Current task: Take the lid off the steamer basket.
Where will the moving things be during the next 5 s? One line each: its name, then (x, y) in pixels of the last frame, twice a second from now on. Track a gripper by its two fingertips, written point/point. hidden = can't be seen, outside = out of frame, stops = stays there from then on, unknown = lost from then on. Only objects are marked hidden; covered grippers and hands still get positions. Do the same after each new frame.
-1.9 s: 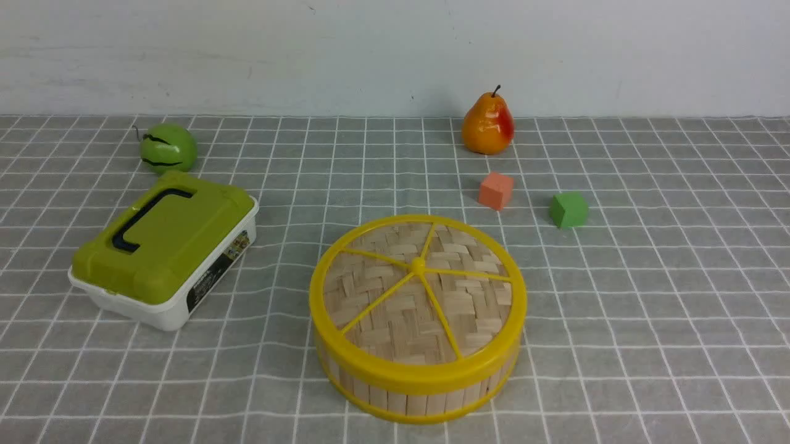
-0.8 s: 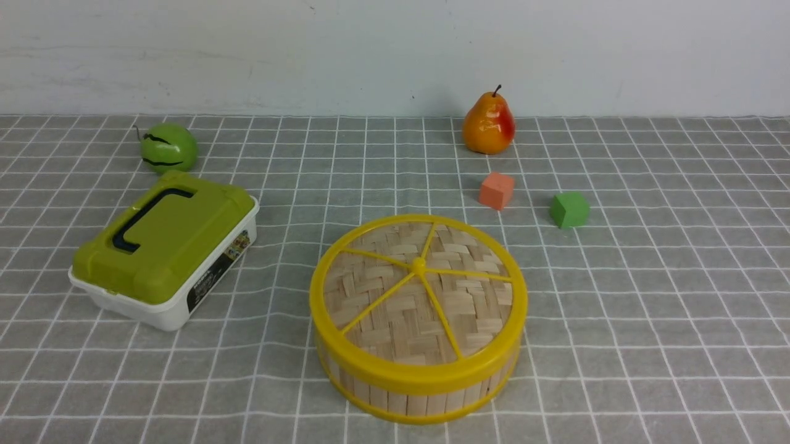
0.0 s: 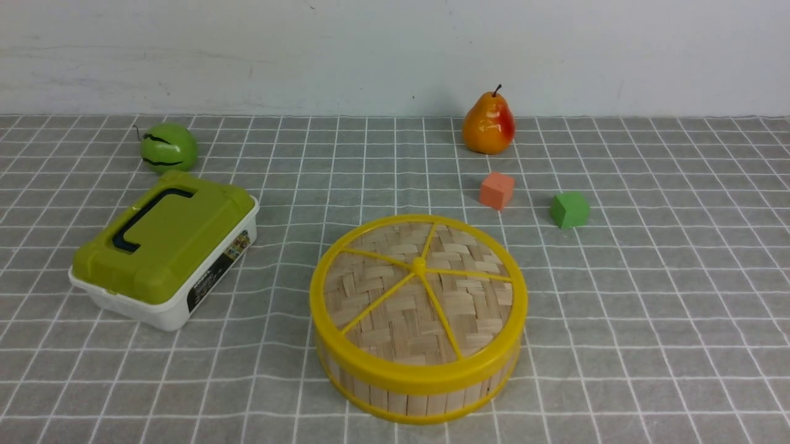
yellow-rimmed woven steamer lid: (418, 300) (418, 300) (418, 300) (418, 300) (418, 300) (418, 300) (418, 300) (511, 289) (628, 276) (686, 298) (663, 337)
robot's right gripper: outside outside outside outside (639, 202)/(640, 200) (409, 245)/(431, 228) (397, 273)/(427, 252) (409, 268)/(415, 263) (511, 111)/(520, 105) (683, 274)/(692, 271) (641, 309)/(670, 302)

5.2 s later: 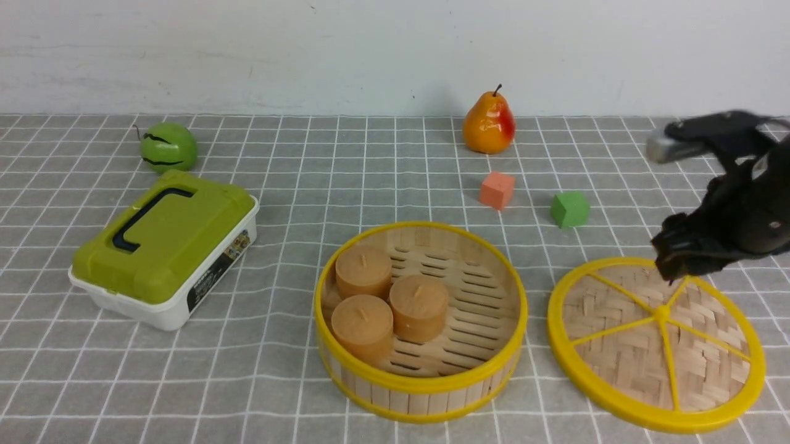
robot's right gripper: (658, 275)/(702, 264) outside outside outside outside outside stops

